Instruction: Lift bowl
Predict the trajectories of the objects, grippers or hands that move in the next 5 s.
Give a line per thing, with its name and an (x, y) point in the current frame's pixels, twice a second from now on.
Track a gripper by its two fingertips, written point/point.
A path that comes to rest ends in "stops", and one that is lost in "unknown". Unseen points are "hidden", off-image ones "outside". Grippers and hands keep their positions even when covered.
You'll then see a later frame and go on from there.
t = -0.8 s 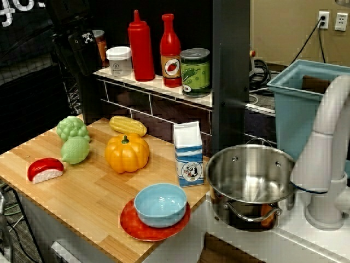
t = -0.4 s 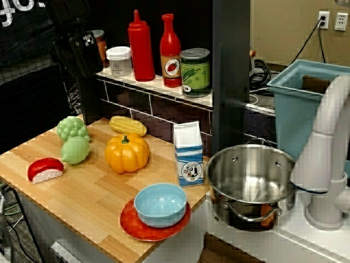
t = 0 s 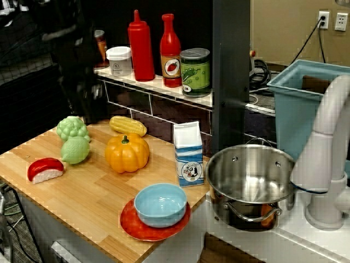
light blue bowl: (161, 205) (161, 205) (161, 205) (161, 205) (161, 205) (161, 205) (161, 205) (161, 205) (155, 204) (149, 203) (142, 193)
black robot gripper: (78, 113)/(98, 120) (82, 145)/(102, 156) (93, 164)/(113, 177) (118, 165)/(139, 178) (135, 168)/(156, 181) (132, 171)/(154, 184) (128, 176)/(149, 190) (127, 185)/(148, 199) (130, 191)/(142, 199) (129, 193)/(137, 198) (122, 182)/(130, 186)

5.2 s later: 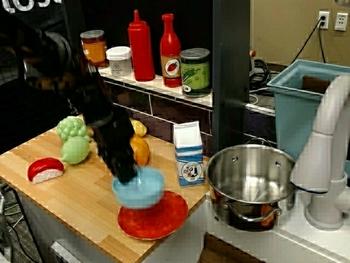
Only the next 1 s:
light blue bowl: (139, 188) (117, 131) (94, 81)
black robot gripper: (120, 176)/(127, 180) (100, 125)/(107, 128) (77, 73)/(84, 74)

